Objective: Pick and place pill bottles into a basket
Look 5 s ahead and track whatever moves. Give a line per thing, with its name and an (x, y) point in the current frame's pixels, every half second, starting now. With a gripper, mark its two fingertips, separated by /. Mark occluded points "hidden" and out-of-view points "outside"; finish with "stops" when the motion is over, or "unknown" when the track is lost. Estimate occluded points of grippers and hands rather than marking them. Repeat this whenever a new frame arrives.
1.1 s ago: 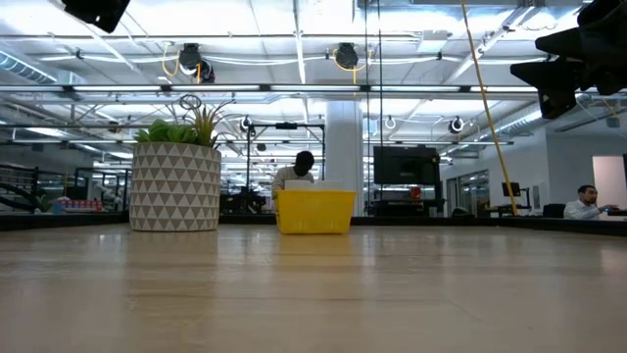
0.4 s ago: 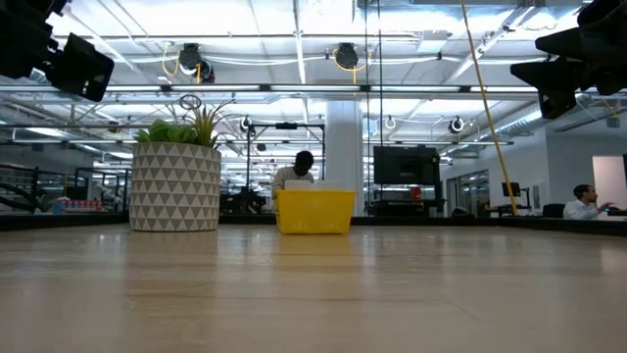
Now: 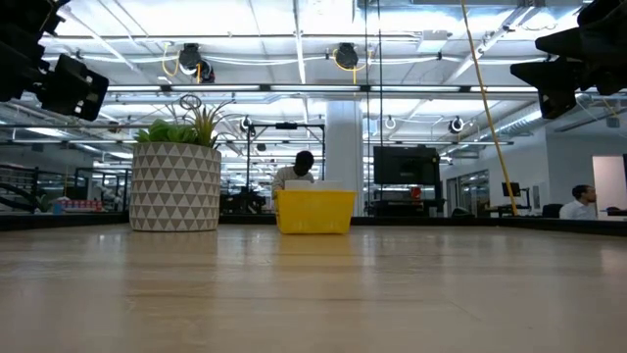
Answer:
robot's left gripper: (86, 87)/(21, 60) (69, 63)/outside (61, 59)/outside (71, 95)/(6, 75) (74, 85)/(10, 61) stops

